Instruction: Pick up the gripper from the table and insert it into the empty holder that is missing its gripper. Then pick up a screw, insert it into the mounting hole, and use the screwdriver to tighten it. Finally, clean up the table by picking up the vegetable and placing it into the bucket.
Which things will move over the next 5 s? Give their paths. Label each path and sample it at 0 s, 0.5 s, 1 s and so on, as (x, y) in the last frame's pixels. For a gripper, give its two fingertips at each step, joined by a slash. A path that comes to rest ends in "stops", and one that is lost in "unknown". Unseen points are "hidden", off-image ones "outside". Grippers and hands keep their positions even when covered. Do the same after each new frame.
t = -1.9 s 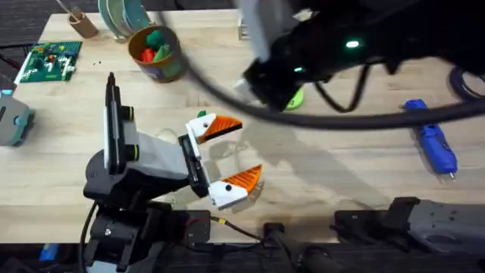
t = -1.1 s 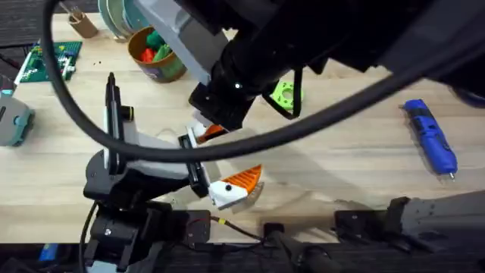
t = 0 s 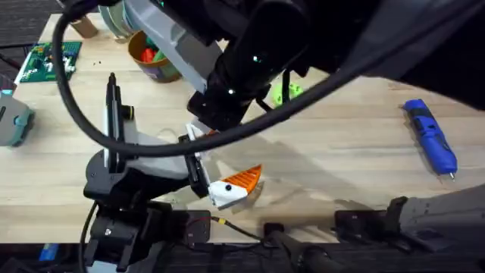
left gripper: (242, 125)/(262, 165) (242, 125)/(262, 165) (242, 125)/(262, 165) (244, 127)/(261, 162) (246, 133)/(258, 155) (249, 138)/(254, 148) (251, 142)/(252, 144) stops
right gripper: (203, 124)/(207, 127) (203, 124)/(207, 127) (200, 127)/(212, 126) (209, 119)/(237, 112) (244, 90)/(281, 81) (278, 60)/(324, 50) (324, 48)/(375, 39) (388, 60)/(435, 57) (449, 73)/(483, 74) (446, 98)/(483, 101) (431, 112)/(480, 108)

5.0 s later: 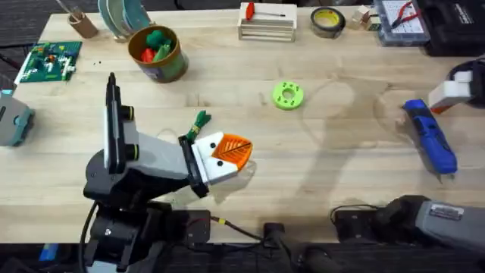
blue electric screwdriver: (431, 138) (431, 138) (431, 138) (431, 138) (432, 136) (433, 134) (452, 91) (419, 43) (356, 42) (297, 45) (253, 54)
right gripper: (431, 112)/(480, 108) (410, 119)/(456, 117) (393, 123)/(446, 120) (394, 125)/(442, 120) (404, 121)/(442, 120) (415, 116)/(443, 119) (443, 73)/(462, 74) (418, 7)/(436, 3) (352, 4)/(367, 1) (292, 6)/(306, 0) (245, 20)/(262, 4)

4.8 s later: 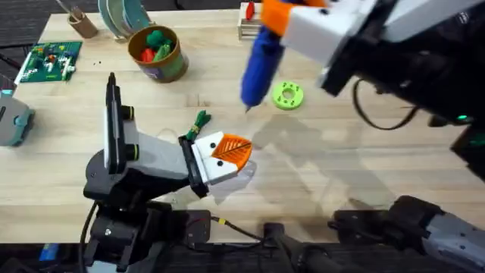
blue electric screwdriver: (266, 52) (233, 57) (200, 63) (191, 69) (191, 71) (190, 75) (207, 63) (250, 32) hidden hidden hidden
right gripper: (262, 12)/(276, 0) (218, 32)/(241, 11) (174, 52)/(206, 22) (166, 67)/(197, 35) (166, 69)/(196, 37) (166, 73)/(196, 42) (183, 56)/(213, 30) (227, 11)/(258, 0) (258, 32)/(279, 22) (290, 54)/(301, 43) (309, 67)/(314, 56)

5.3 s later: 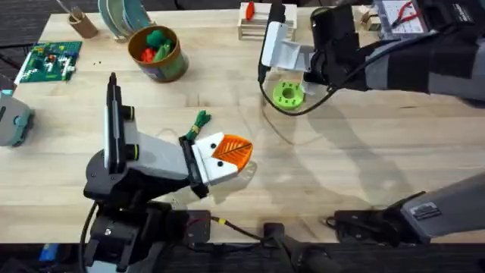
small black screw: (213, 146) (213, 146) (211, 141) (205, 125) (185, 120) (161, 117) hidden hidden hidden hidden hidden
left gripper: (252, 143)/(252, 145) (252, 143)/(252, 145) (249, 140)/(253, 149) (241, 124)/(261, 162) (220, 116)/(248, 140) (192, 109)/(229, 122) (177, 108)/(218, 115) (174, 114)/(213, 122) (178, 123)/(214, 135) (178, 118)/(216, 130) (186, 120)/(222, 138)
right gripper: (309, 67)/(314, 55) (302, 58)/(333, 18) (306, 71)/(333, 35) (308, 89)/(332, 49) (305, 93)/(327, 52) stops

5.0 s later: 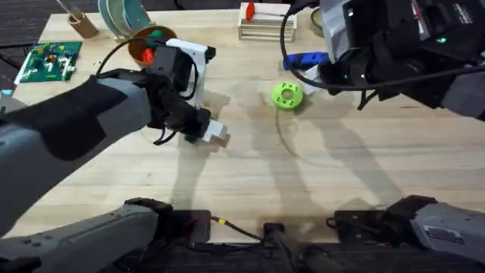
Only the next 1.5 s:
green toy vegetable bundle: (198, 127) (201, 127) hidden (133, 43)
left gripper: (186, 120)/(222, 138) (198, 126)/(205, 129) (167, 55)/(174, 58) (140, 45)/(148, 48)

